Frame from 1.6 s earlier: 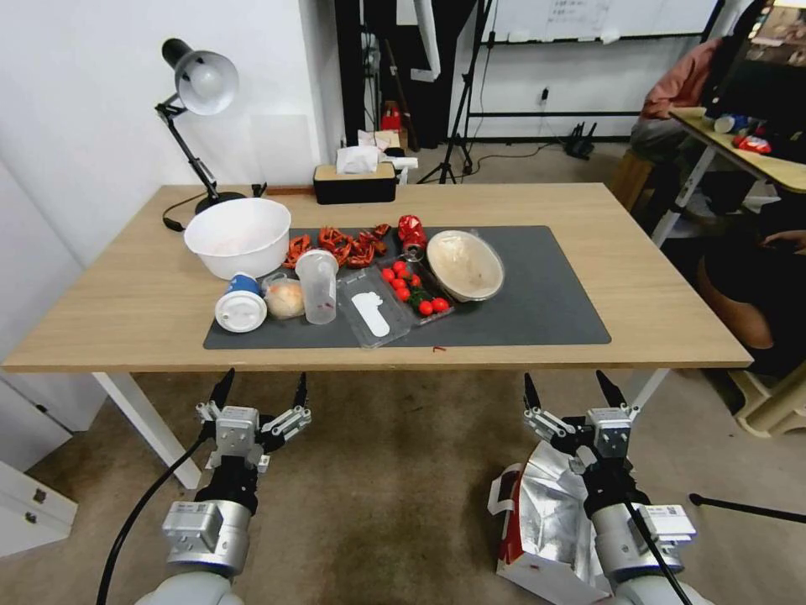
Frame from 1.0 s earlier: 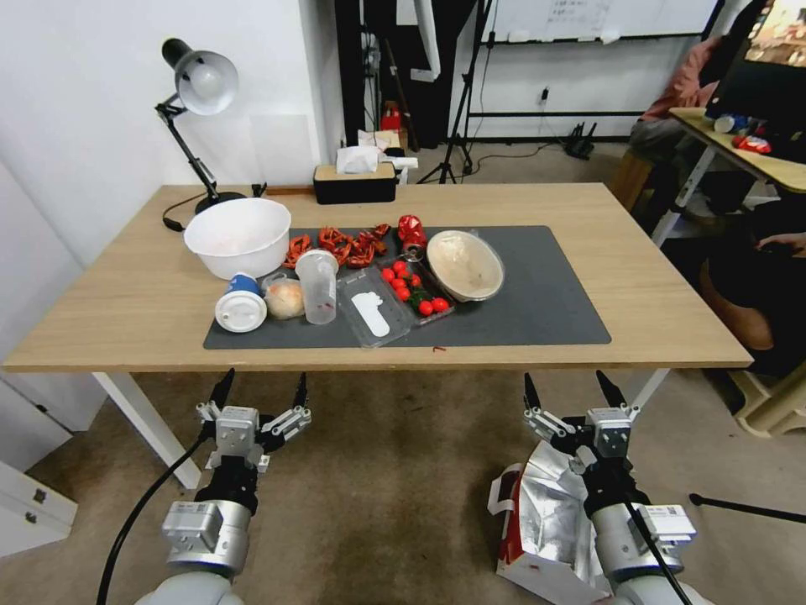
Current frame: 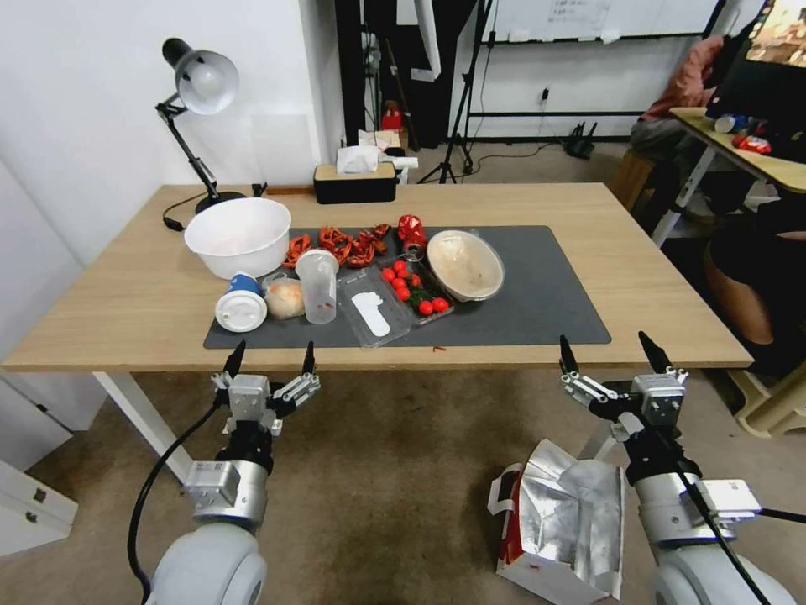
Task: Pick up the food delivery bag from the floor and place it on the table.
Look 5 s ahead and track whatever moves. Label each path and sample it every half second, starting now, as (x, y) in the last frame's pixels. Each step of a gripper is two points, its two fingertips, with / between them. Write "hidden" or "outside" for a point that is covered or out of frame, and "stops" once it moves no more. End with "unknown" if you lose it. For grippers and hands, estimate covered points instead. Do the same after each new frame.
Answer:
red and white delivery bag: (559, 526) (561, 524) (562, 522) (565, 520) (568, 517) (571, 515) (574, 512) (577, 510) (580, 507) (583, 504) (585, 501)
robot's left gripper: (246, 343)/(311, 344) (236, 354)/(302, 353) (246, 364)/(311, 363) (248, 361)/(312, 361) (252, 361)/(314, 361) (256, 364)/(318, 365) (257, 365)/(318, 365) (259, 366)/(319, 366) stops

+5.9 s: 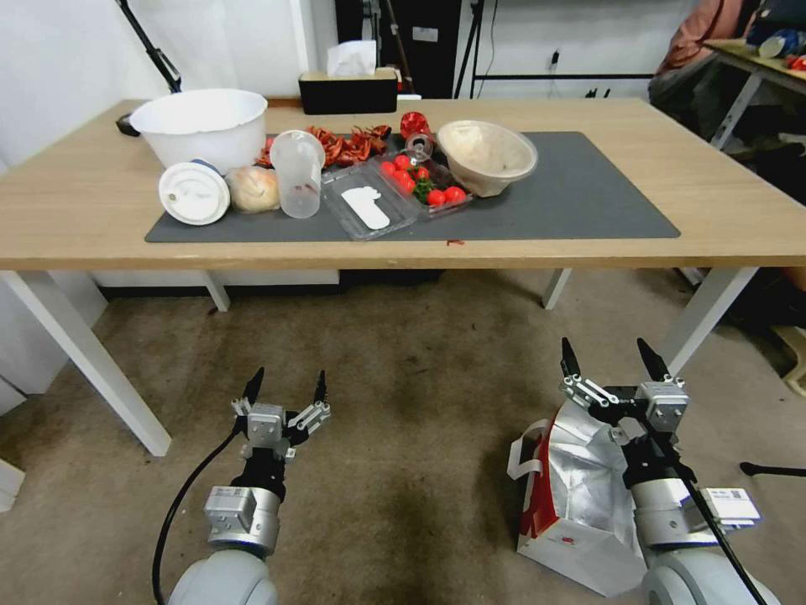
red and white delivery bag: (589, 495) (593, 492) (596, 488) (601, 484) (607, 479) (616, 475) (626, 470) stops
robot's right gripper: (639, 341)/(566, 341) (642, 341)/(569, 341) (646, 340)/(572, 340) (648, 339)/(574, 338) (652, 336)/(577, 334) (658, 337)/(582, 336) (661, 339)/(585, 337) (704, 360)/(625, 355) (764, 402)/(681, 392) (758, 443)/(681, 431) (742, 457)/(671, 445)

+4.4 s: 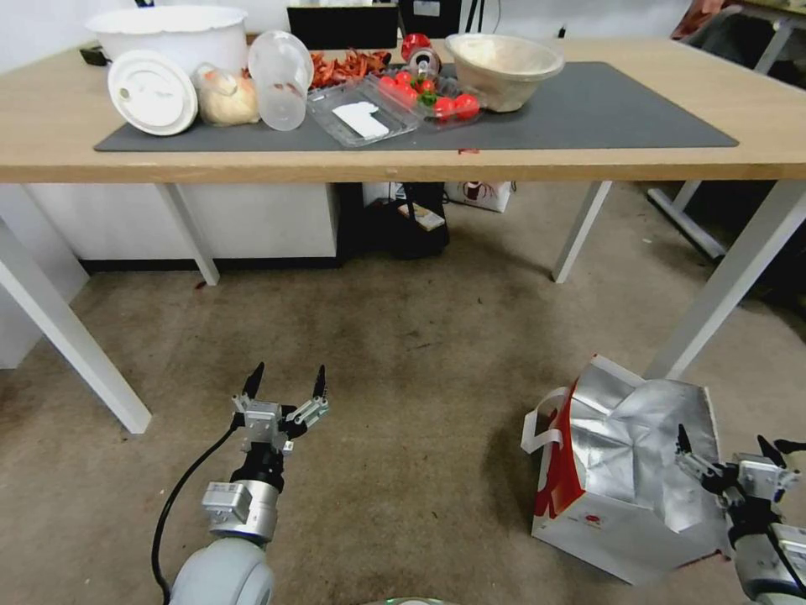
red and white delivery bag: (626, 470) (626, 470) (625, 470) (623, 470) (595, 463) (549, 450) (503, 437) (500, 447) (509, 461) (515, 471) (519, 473)
robot's left gripper: (266, 364)/(324, 366) (267, 364)/(325, 366) (268, 364)/(326, 366) (262, 361)/(321, 362) (262, 360)/(320, 361) (255, 361)/(316, 367) (235, 355)/(298, 360) stops
robot's right gripper: (759, 438)/(682, 427) (745, 457)/(672, 444) (726, 455)/(681, 447) (703, 451)/(697, 450) (698, 445)/(697, 445) (623, 369)/(623, 369) (532, 335)/(532, 335) (508, 341)/(507, 341) (504, 356)/(504, 356) (518, 352)/(518, 353) (522, 352)/(521, 353)

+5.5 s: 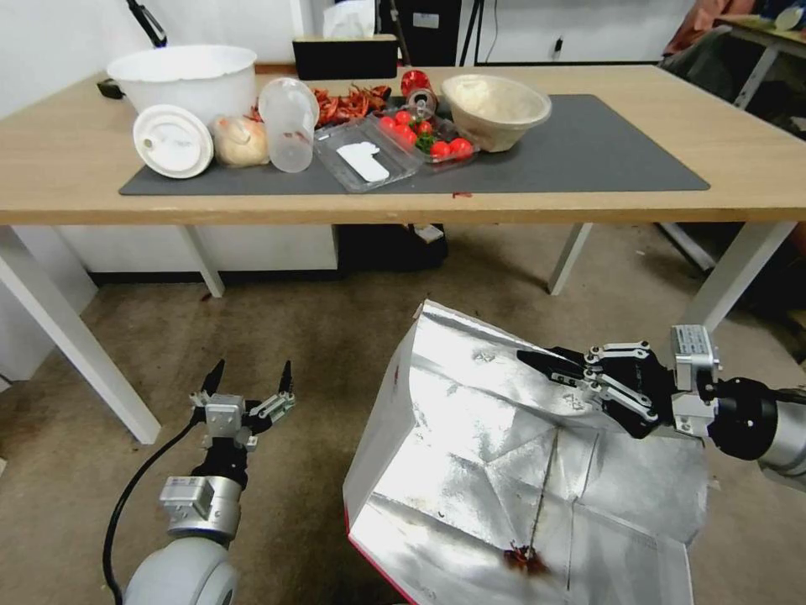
red and white delivery bag: (523, 475) (531, 474) (536, 475) (541, 477) (546, 478) (548, 479) (549, 481) (549, 483) stops
robot's right gripper: (526, 356)/(526, 356) (531, 359)/(531, 359) (536, 358)/(536, 359) (542, 357)/(542, 358) (544, 360)/(544, 360) (545, 365)/(545, 366) (547, 367)/(547, 367) (546, 371)/(546, 372) (547, 376)/(547, 376) stops

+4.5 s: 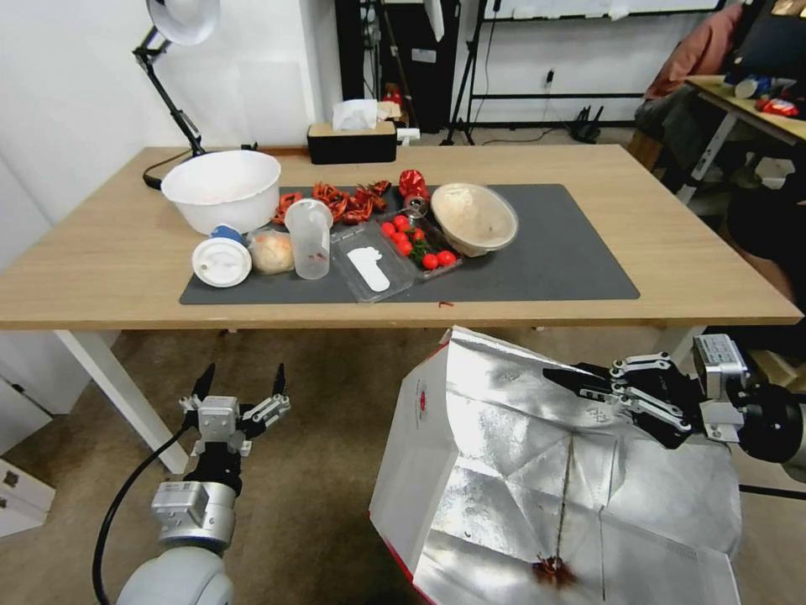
red and white delivery bag: (553, 487) (552, 487) (551, 488) (552, 488) (553, 489) (551, 486) (549, 482) (535, 404) (552, 285) (587, 236) (616, 229)
robot's left gripper: (216, 364)/(283, 364) (216, 363)/(282, 363) (216, 364)/(283, 364) (218, 363)/(284, 363) (218, 363)/(284, 362) (225, 361)/(290, 362) (223, 357)/(289, 358) (223, 357)/(288, 357) (233, 356)/(296, 358) stops
robot's right gripper: (551, 374)/(551, 374) (550, 377)/(550, 377) (549, 378)/(549, 378) (550, 379)/(550, 379) (549, 379)/(550, 380) (548, 382)/(548, 382) (545, 382)/(545, 383) (561, 285)/(561, 285) (636, 173)/(635, 173) (701, 138)/(701, 138) (755, 158)/(755, 158)

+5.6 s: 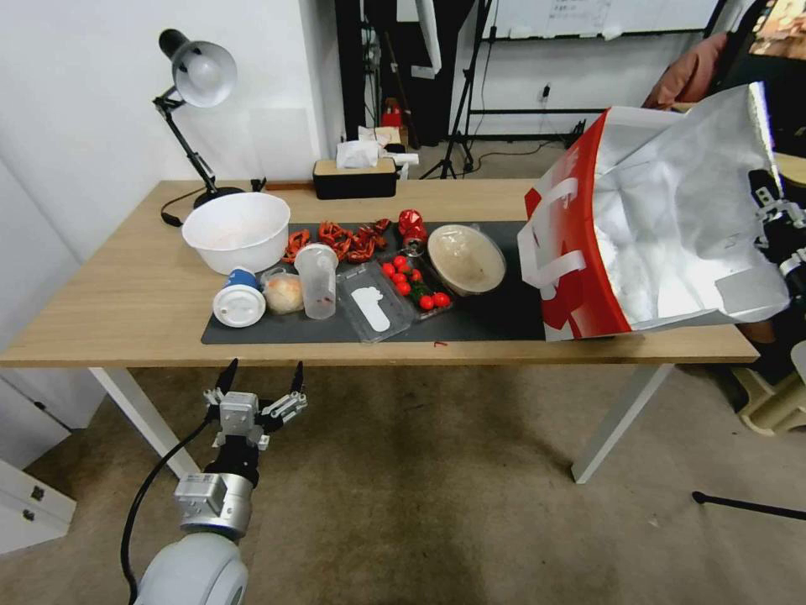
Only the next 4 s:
red and white delivery bag: (651, 222) (649, 221) (633, 231) stops
robot's right gripper: (759, 175)/(758, 175) (775, 183)/(762, 176) (788, 197)/(750, 177) (790, 186)/(731, 178) (739, 227)/(658, 232) (673, 316)/(605, 318) (652, 339)/(589, 341) stops

